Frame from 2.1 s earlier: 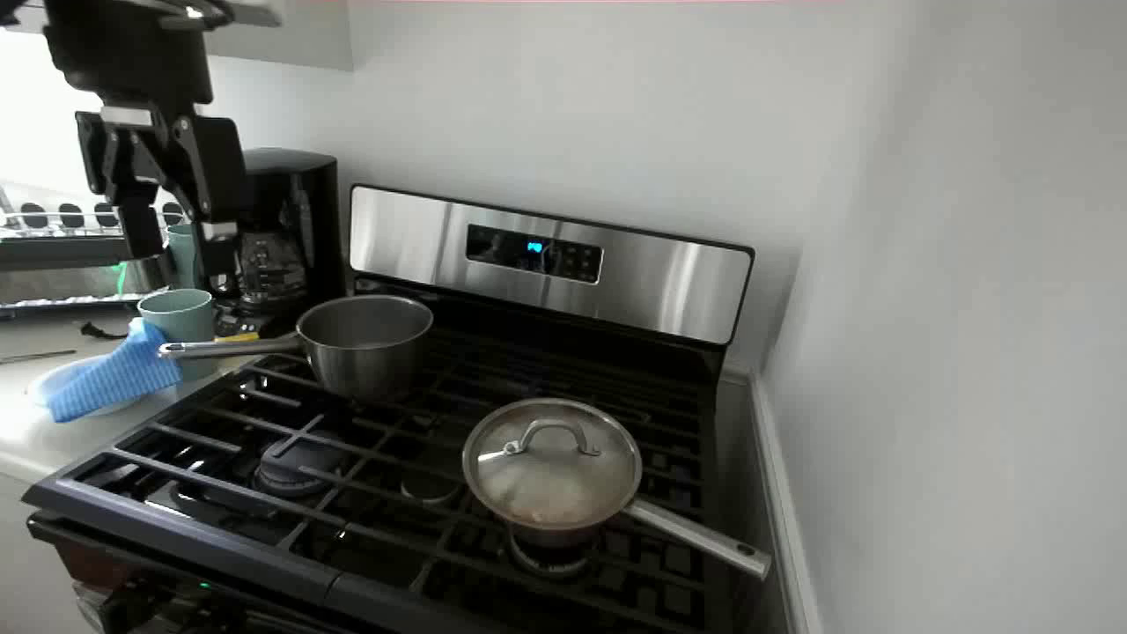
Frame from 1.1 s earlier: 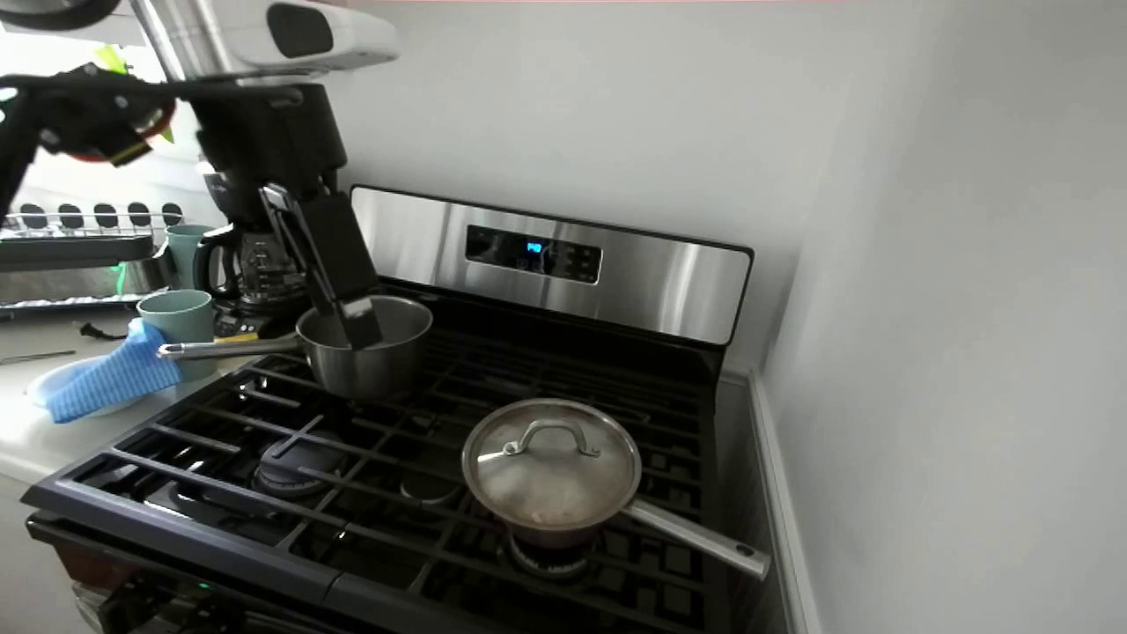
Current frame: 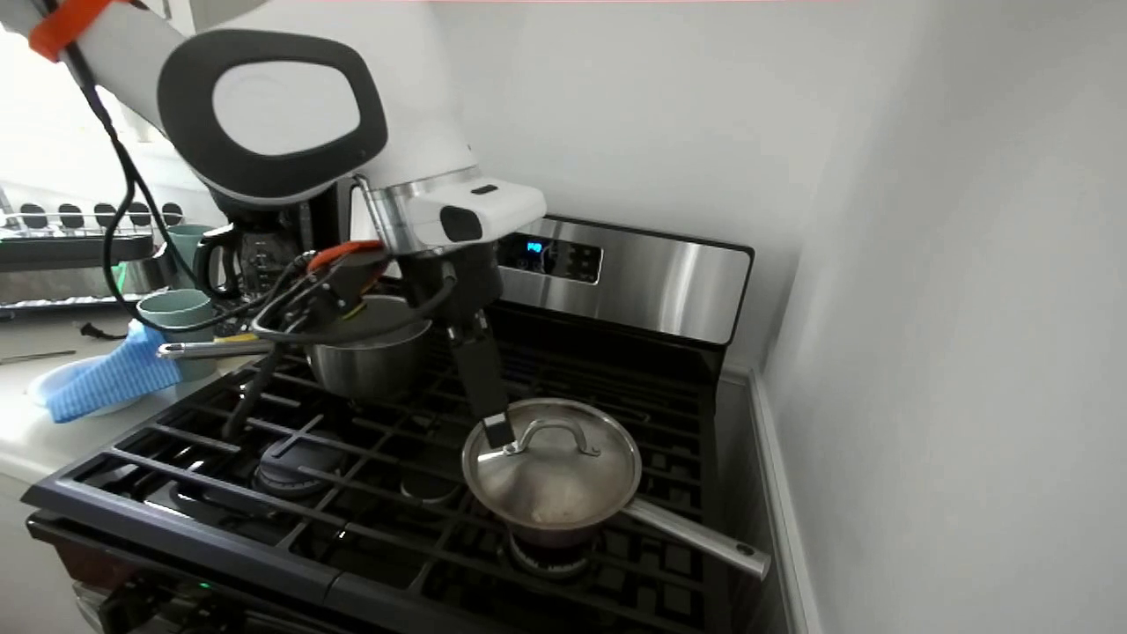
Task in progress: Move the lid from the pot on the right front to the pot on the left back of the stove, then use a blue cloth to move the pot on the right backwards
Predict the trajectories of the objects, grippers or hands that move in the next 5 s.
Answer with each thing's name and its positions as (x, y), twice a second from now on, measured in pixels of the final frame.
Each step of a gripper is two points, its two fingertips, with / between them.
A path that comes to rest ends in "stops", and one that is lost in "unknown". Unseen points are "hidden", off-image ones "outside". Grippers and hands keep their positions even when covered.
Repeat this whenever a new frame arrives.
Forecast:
steel pot lid: (551, 461) (551, 461) (552, 461) (555, 459) (558, 457) (562, 456) (567, 447) (552, 413) (491, 380) (452, 370) (412, 360)
gripper: (505, 442)/(494, 396) (541, 445)/(529, 397) (556, 449)/(544, 403) (564, 445)/(558, 424) (570, 442)/(567, 434) (577, 443)/(574, 434) (579, 430)/(576, 421) (567, 394)/(563, 387) (505, 360)/(501, 354) (429, 335)/(424, 330) (420, 337)/(415, 332)

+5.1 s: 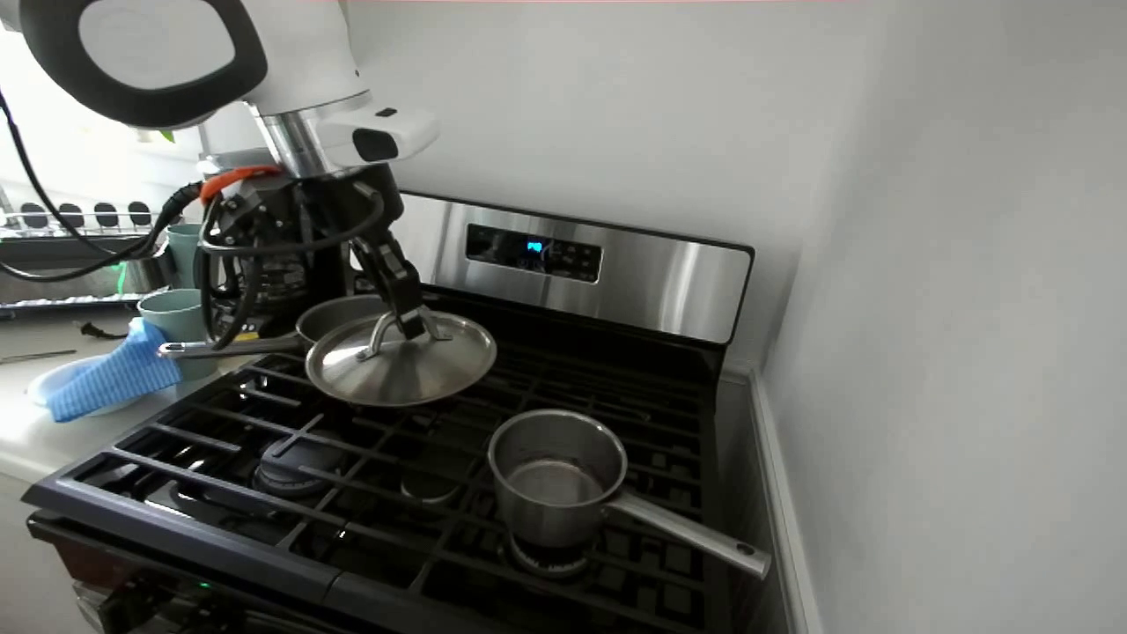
steel pot lid: (402, 358) (371, 314) (344, 299) (350, 308) (350, 314) (356, 315) (363, 316) stops
gripper: (417, 336)/(413, 331) (384, 297)/(378, 293) (356, 280)/(348, 278) (361, 291)/(353, 289) (360, 297)/(352, 296) (365, 297)/(357, 296) (373, 299)/(365, 298) stops

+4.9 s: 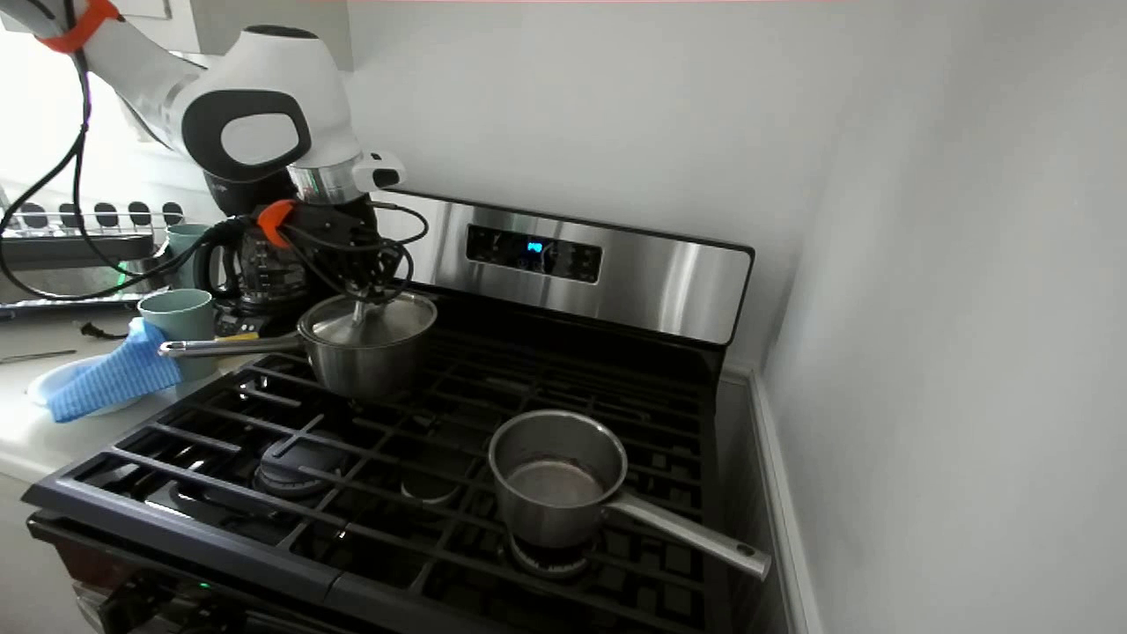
gripper: (379, 303)/(371, 302) (376, 307)/(368, 305) (377, 312)/(362, 309) (391, 296)/(350, 287) (357, 269)/(307, 256) (298, 285)/(258, 269) (289, 294)/(250, 275) (264, 304)/(229, 281) (245, 320)/(217, 297) (227, 333)/(214, 308) (208, 347)/(216, 326)

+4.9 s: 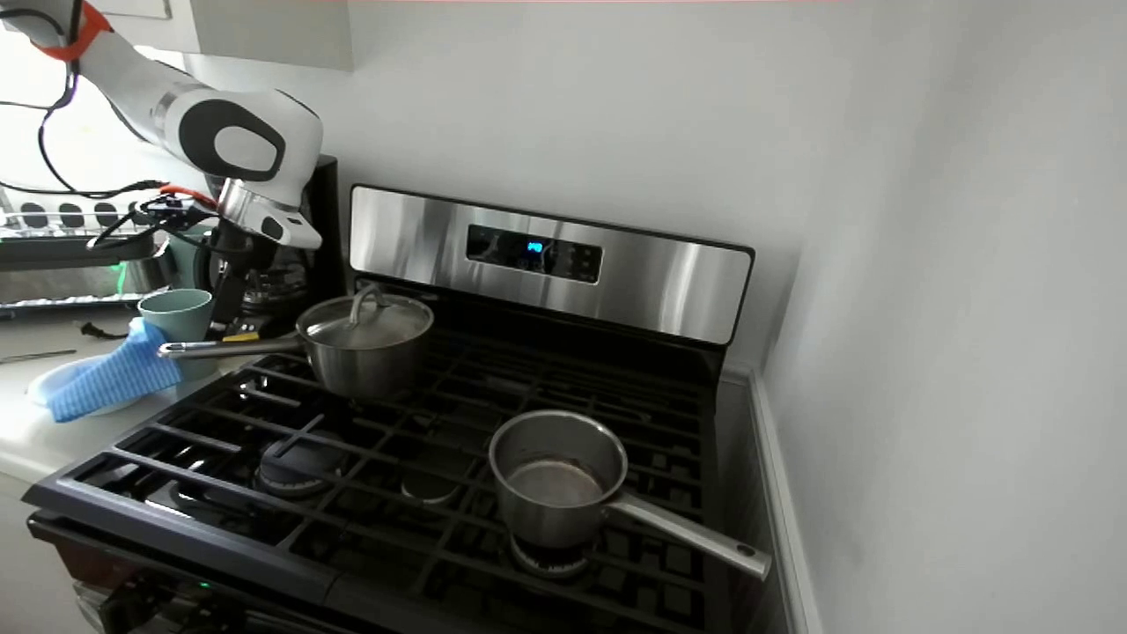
blue cloth: (120, 373) (120, 373) (120, 373) (116, 373) (115, 373) (116, 373) (124, 369) (144, 357) (185, 327) (226, 296) (261, 277)
gripper: (213, 344)/(218, 323) (173, 357)/(191, 342) (160, 368)/(187, 353) (158, 371)/(187, 356) (152, 376)/(180, 366) (160, 375)/(170, 371) (168, 357)/(169, 357) (182, 332)/(182, 332) (203, 296)/(204, 295) (236, 252)/(236, 252) (254, 229)/(254, 228)

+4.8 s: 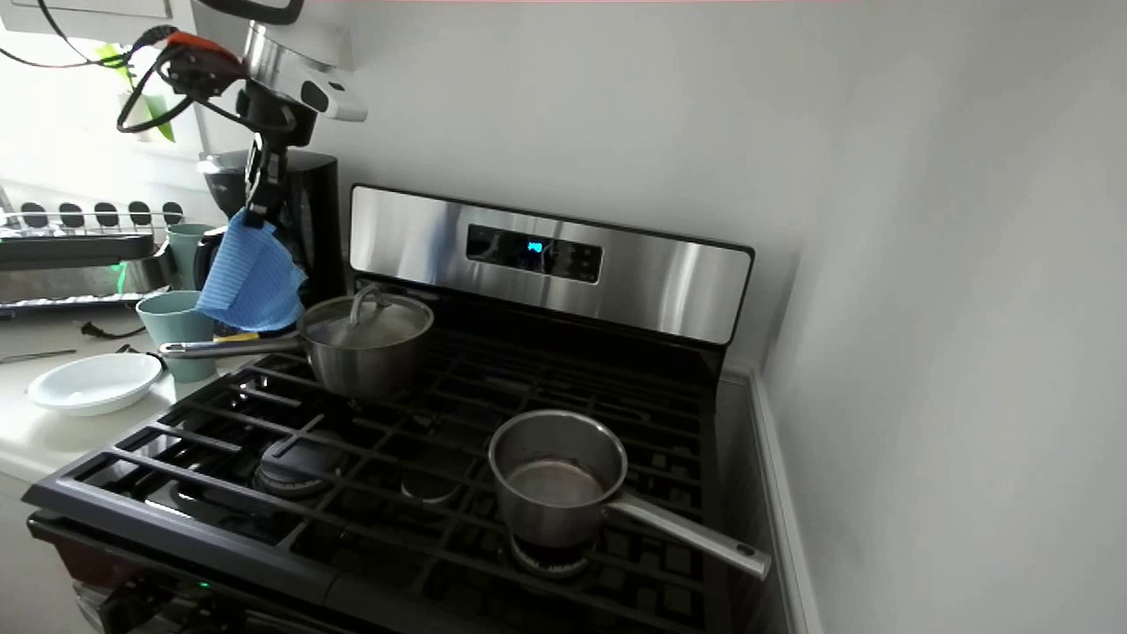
blue cloth: (250, 278) (278, 274) (313, 273) (353, 280) (376, 299) (422, 339) (468, 377) (510, 398) (522, 417) (531, 432) (528, 435)
gripper: (254, 229)/(254, 229) (259, 228)/(259, 228) (325, 222)/(325, 222) (364, 225)/(364, 224) (394, 240)/(394, 240) (440, 287)/(439, 286) (492, 334)/(491, 334) (544, 353)/(543, 352) (577, 390)/(577, 389) (591, 411)/(591, 411) (600, 426)/(595, 409)

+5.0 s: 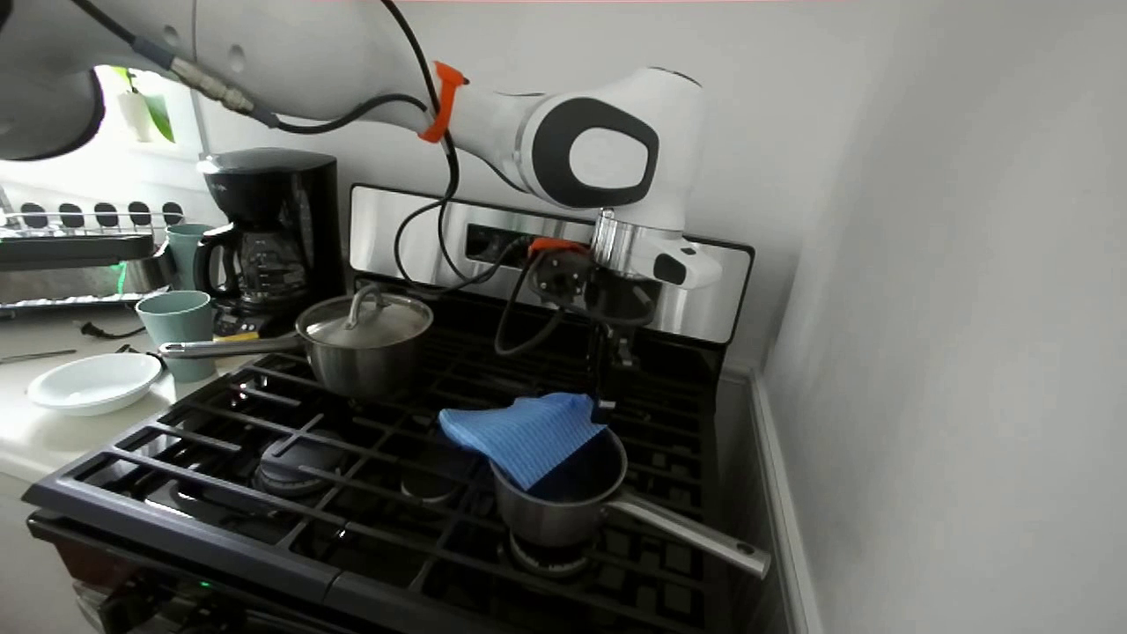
blue cloth: (528, 435) (528, 436) (528, 436) (528, 437) (528, 437) (528, 438) (525, 440) (517, 440) (508, 440) (504, 435) (504, 425)
small steel saucepan: (570, 484) (570, 484) (570, 484) (570, 484) (570, 484) (570, 484) (571, 484) (572, 484) (573, 483) (572, 475) (569, 458)
gripper: (600, 426)/(595, 409) (607, 424)/(595, 389) (564, 383)/(556, 345) (541, 401)/(530, 360) (581, 409)/(552, 372) (571, 423)/(535, 385) (551, 438)/(514, 399) (542, 459)/(514, 428) (531, 455)/(521, 444) (525, 450)/(522, 446) (525, 436)/(521, 433)

